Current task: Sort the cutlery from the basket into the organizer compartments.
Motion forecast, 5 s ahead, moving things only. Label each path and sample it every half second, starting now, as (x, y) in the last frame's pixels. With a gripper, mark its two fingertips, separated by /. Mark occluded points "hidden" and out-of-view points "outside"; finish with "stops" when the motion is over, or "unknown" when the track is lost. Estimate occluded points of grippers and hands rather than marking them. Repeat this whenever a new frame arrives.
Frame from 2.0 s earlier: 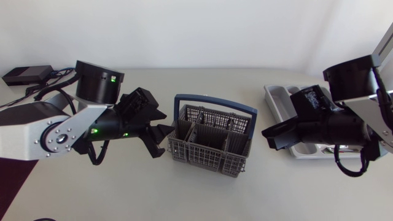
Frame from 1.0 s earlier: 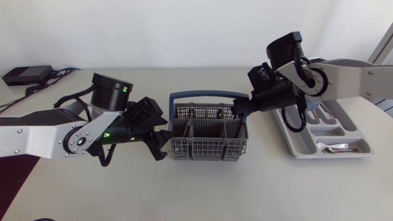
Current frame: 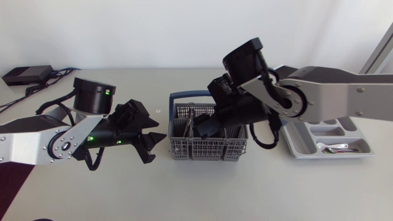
robot's left gripper: (158, 129)/(166, 141) (162, 131)/(169, 143) (164, 136)/(170, 147) (165, 137)/(171, 148) (165, 137)/(172, 149) (166, 138)/(173, 149) (167, 140)/(174, 151) stops
robot's right gripper: (193, 129)/(212, 119) (182, 123)/(201, 117) (176, 124)/(195, 117) (175, 124)/(194, 118) (175, 126)/(195, 119) (176, 127)/(195, 120) (173, 129)/(192, 122) (174, 131)/(193, 123) (177, 129)/(196, 121) (174, 129)/(193, 121) (175, 129)/(193, 122)

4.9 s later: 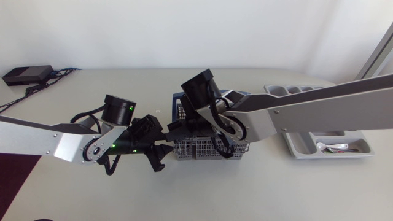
gray cutlery basket with blue handle: (211, 129) (211, 127) (210, 124) (208, 123) (206, 122) (204, 121) stops
small metal spoon: hidden hidden hidden hidden hidden hidden hidden hidden hidden (229, 102) (284, 113)
robot's right gripper: (174, 130)/(192, 122) (179, 126)/(192, 121) (183, 122)/(189, 119) (182, 123)/(182, 123) (175, 127)/(184, 123) (176, 125)/(178, 125) (179, 128)/(179, 128) (181, 123)/(181, 123) (185, 99)/(185, 99) (228, 75)/(228, 75) (293, 90)/(293, 90)

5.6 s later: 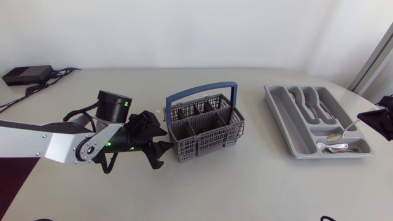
gray cutlery basket with blue handle: (203, 124) (203, 124) (203, 124) (203, 124) (203, 124) (203, 124) (204, 124) (204, 123) (196, 123) (194, 121) (194, 118)
small metal spoon: (349, 127) (346, 135) (343, 144) (340, 150) stops
robot's left gripper: (167, 137)/(174, 150) (165, 138)/(172, 150) (165, 141)/(172, 153) (167, 144)/(174, 157) (167, 142)/(174, 155) (165, 136)/(172, 150) (155, 131)/(163, 142) (165, 130)/(168, 134) (156, 124)/(159, 127) (158, 118)/(160, 121) (157, 117)/(160, 119)
robot's right gripper: (356, 116)/(356, 116) (362, 139)/(362, 139) (359, 137)/(359, 137) (346, 141)/(346, 141) (352, 136)/(355, 143) (349, 103)/(356, 113) (264, 108)/(272, 112) (247, 117)/(247, 117) (231, 125)/(231, 125) (230, 120)/(230, 120) (230, 120)/(230, 120)

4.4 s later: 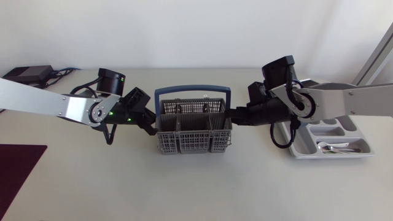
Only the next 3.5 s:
robot's left gripper: (157, 120)/(160, 122) (158, 117)/(160, 119) (157, 117)/(160, 120) (154, 116)/(158, 119) (144, 103)/(148, 107) (106, 96)/(115, 103) (78, 102)/(105, 120) (59, 109)/(91, 124)
robot's right gripper: (230, 121)/(230, 121) (230, 120)/(230, 120) (231, 121)/(231, 121) (230, 122)/(230, 122) (249, 108)/(249, 108) (297, 97)/(300, 96) (315, 109)/(349, 105) (315, 125)/(354, 122)

